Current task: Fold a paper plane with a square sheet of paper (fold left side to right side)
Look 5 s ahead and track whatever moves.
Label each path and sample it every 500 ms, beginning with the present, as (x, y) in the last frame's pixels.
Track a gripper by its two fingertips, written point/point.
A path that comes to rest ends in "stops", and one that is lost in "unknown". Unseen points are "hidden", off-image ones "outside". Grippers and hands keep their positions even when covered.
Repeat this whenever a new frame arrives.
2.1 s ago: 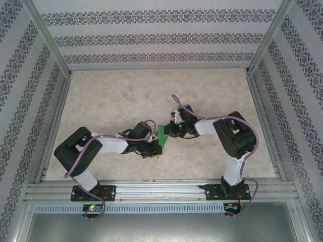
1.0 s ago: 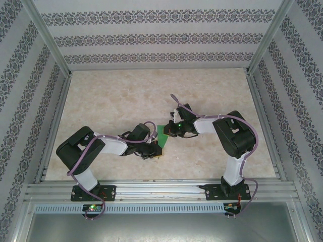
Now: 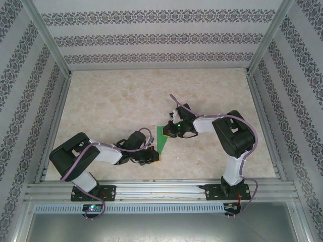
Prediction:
robot's left gripper: (160, 160)/(160, 160) (158, 157)/(159, 157) (164, 147)/(164, 147) (162, 150)/(162, 150) (162, 150)/(162, 150) (161, 150)/(161, 150) (161, 150)/(161, 150) (161, 150)/(161, 150) (161, 150)/(161, 150) (166, 143)/(166, 143) (163, 150)/(163, 150)
robot's right gripper: (163, 135)/(163, 135) (163, 135)/(163, 135) (163, 135)/(163, 135) (164, 134)/(164, 134) (165, 135)/(165, 135) (165, 136)/(165, 136) (171, 128)/(172, 128) (175, 121)/(175, 121) (165, 132)/(165, 132) stops

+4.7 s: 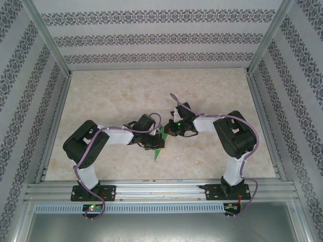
robot's left gripper: (164, 147)/(165, 147) (160, 153)/(161, 153) (158, 159)/(158, 159) (157, 157)/(158, 157) (144, 137)/(151, 137) (129, 136)/(142, 137) (126, 134)/(141, 135) (121, 135)/(137, 137) (120, 136)/(136, 139) stops
robot's right gripper: (164, 133)/(164, 133) (165, 133)/(165, 133) (165, 133)/(165, 133) (165, 132)/(165, 132) (167, 125)/(171, 126) (170, 124)/(186, 124) (169, 130)/(187, 131) (160, 132)/(174, 132) (158, 130)/(168, 132) (160, 134)/(166, 135) (165, 136)/(165, 137)

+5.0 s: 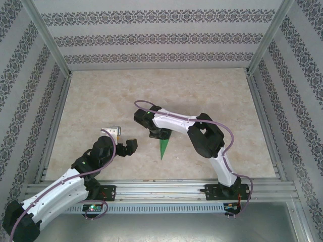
green folded paper: (165, 139) (166, 133) (165, 128) (160, 128) (157, 129) stops
robot's left gripper: (119, 138)/(135, 140) (119, 138)/(135, 139) (118, 135)/(133, 135) (118, 134)/(133, 133) (119, 135)/(134, 134) (121, 137)/(136, 136) (119, 136)/(135, 134) (119, 135)/(134, 133) stops
robot's right gripper: (165, 136)/(165, 136) (172, 130)/(172, 130) (172, 126)/(173, 126) (164, 125)/(164, 125) (162, 127)/(163, 127) (162, 126)/(165, 128) (168, 125)/(174, 127) (157, 131)/(165, 132) (155, 132)/(163, 133) (156, 134)/(160, 134) (156, 135)/(159, 135)

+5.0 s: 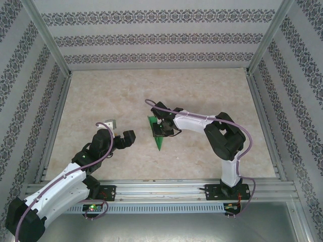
green folded paper: (156, 131) (156, 131) (155, 132) (155, 134) (159, 125) (163, 116) (166, 108) stops
robot's right gripper: (156, 135)/(159, 135) (156, 136)/(159, 136) (155, 137)/(159, 136) (155, 139)/(158, 138) (154, 140)/(155, 139) (156, 131)/(156, 131) (169, 108)/(169, 108) (167, 110)/(167, 110) (167, 112)/(167, 112) (165, 113)/(168, 113) (163, 113)/(169, 114)

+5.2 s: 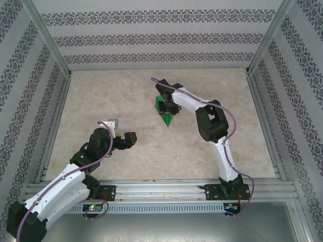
robot's left gripper: (120, 133)/(135, 134) (120, 133)/(135, 134) (120, 133)/(135, 134) (120, 133)/(135, 133) (118, 134)/(134, 133) (115, 129)/(130, 127) (103, 126)/(120, 123) (96, 125)/(113, 122) (93, 121)/(110, 119) (95, 119)/(112, 119) (99, 116)/(116, 117)
robot's right gripper: (164, 114)/(170, 114) (164, 114)/(171, 114) (164, 114)/(170, 114) (163, 111)/(170, 111) (163, 111)/(177, 111) (178, 115)/(195, 116) (216, 119)/(234, 123) (216, 120)/(234, 122) (210, 112)/(227, 112) (208, 110)/(225, 110) (209, 109)/(225, 110)

